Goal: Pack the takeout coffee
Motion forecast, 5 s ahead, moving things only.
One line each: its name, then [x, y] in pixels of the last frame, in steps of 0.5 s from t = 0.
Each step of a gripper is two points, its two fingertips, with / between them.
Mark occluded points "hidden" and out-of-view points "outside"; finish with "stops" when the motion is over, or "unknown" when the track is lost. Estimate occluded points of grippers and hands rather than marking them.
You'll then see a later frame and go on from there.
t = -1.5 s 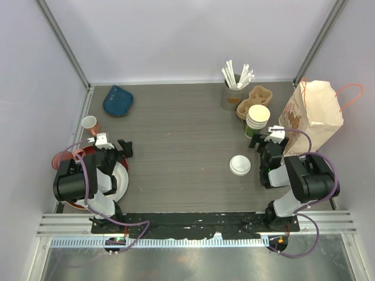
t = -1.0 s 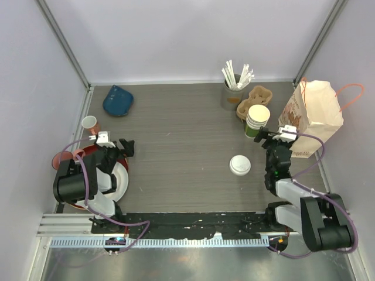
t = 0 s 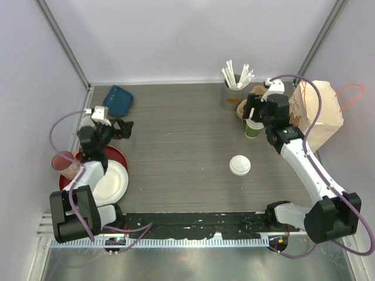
green paper cup: [258, 118] [258, 118] [258, 118] [258, 118] [259, 111] hidden [189, 122] [184, 132] [179, 143] [176, 149] [176, 149]
robot's left gripper: [115, 119]/[132, 121] [116, 121]/[132, 124] [118, 127]/[133, 129] [119, 127]/[134, 129] [120, 127]/[135, 130] [120, 126]/[135, 130] [116, 124]/[133, 126] [116, 127]/[132, 128] [116, 128]/[132, 128] [128, 132]/[143, 135] [136, 135]/[150, 139]
robot's right gripper: [245, 108]/[262, 108] [244, 110]/[253, 109] [248, 115]/[250, 115] [250, 114]/[250, 114] [252, 108]/[252, 108] [248, 93]/[248, 93] [192, 120]/[192, 120] [172, 153]/[172, 153] [171, 148]/[178, 132] [236, 111]/[249, 108] [246, 117]/[251, 116]

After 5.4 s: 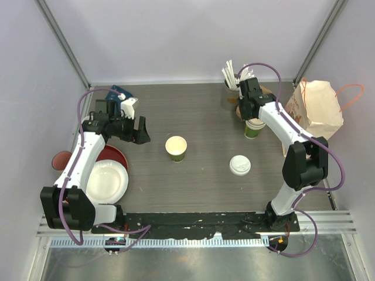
green paper cup: [257, 121] [257, 122] hidden hidden [209, 148] stops
robot's right gripper: [247, 117]/[248, 117] [248, 118]/[248, 118] [252, 108]/[252, 108] [209, 118]/[209, 118] [202, 150]/[202, 150] [198, 155]/[203, 147] [220, 150]/[229, 139] [250, 153]/[258, 153] [246, 164]/[253, 165] [244, 164]/[249, 165] [236, 157]/[244, 152]

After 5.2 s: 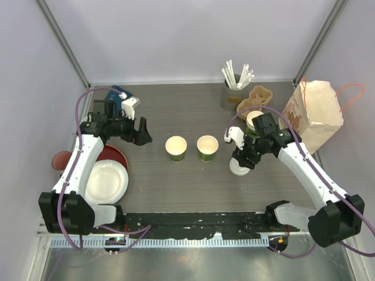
white plastic lid: [240, 164] [240, 164] [240, 164] [241, 164] [242, 164] [243, 151] [216, 137] [212, 143] [209, 144] stops
robot's right gripper: [240, 165]/[243, 154] [245, 173]/[245, 164] [243, 171]/[243, 166] [244, 170]/[244, 168] [244, 170]/[244, 170] [243, 157]/[243, 157] [216, 137]/[216, 137] [211, 146]/[211, 146] [207, 148]/[207, 148] stops

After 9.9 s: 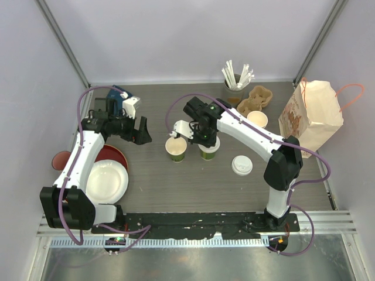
robot's left gripper: [138, 134]/[151, 139] [138, 134]/[151, 139] [138, 134]/[151, 139] [151, 120]/[161, 124] [193, 137]/[199, 138] [200, 125]/[206, 125] [202, 138]/[206, 138] [201, 135]/[207, 135] [197, 131]/[200, 131] [198, 141]/[200, 140] [199, 139]/[201, 139]
robot's right gripper: [208, 147]/[208, 147] [208, 147]/[208, 147] [208, 151]/[208, 143] [205, 128]/[221, 112] [218, 134]/[229, 134] [214, 129]/[224, 129] [216, 143]/[221, 142] [214, 134]/[223, 133] [212, 130]/[222, 129] [206, 142]/[211, 140] [205, 139]/[210, 138]

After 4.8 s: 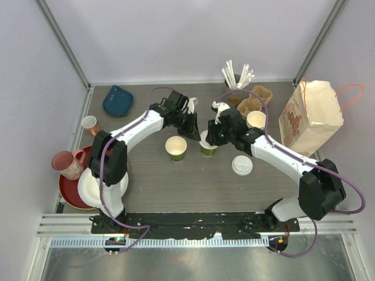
green paper cup: [209, 145] [210, 145] [210, 145] [210, 145] [211, 143] [229, 143] [233, 145] [233, 145] [231, 143] [229, 141] [227, 139]
white plastic lid: [210, 139] [210, 140] hidden hidden [210, 137] hidden [229, 153] [229, 153] [227, 149] [225, 145] [222, 140]
robot's left gripper: [199, 140]/[200, 140] [192, 128]/[196, 128] [185, 123]/[188, 123] [185, 124]/[189, 123] [184, 123]/[187, 122] [184, 123]/[188, 122] stops
robot's right gripper: [206, 140]/[211, 139] [199, 128]/[206, 125] [203, 138]/[206, 136] [198, 135]/[205, 131] [200, 140]/[204, 137] [207, 146]/[210, 144] [214, 137]/[231, 130] [222, 151]/[238, 142] [229, 151]/[237, 148] [230, 151]/[234, 149] [228, 142]/[232, 141]

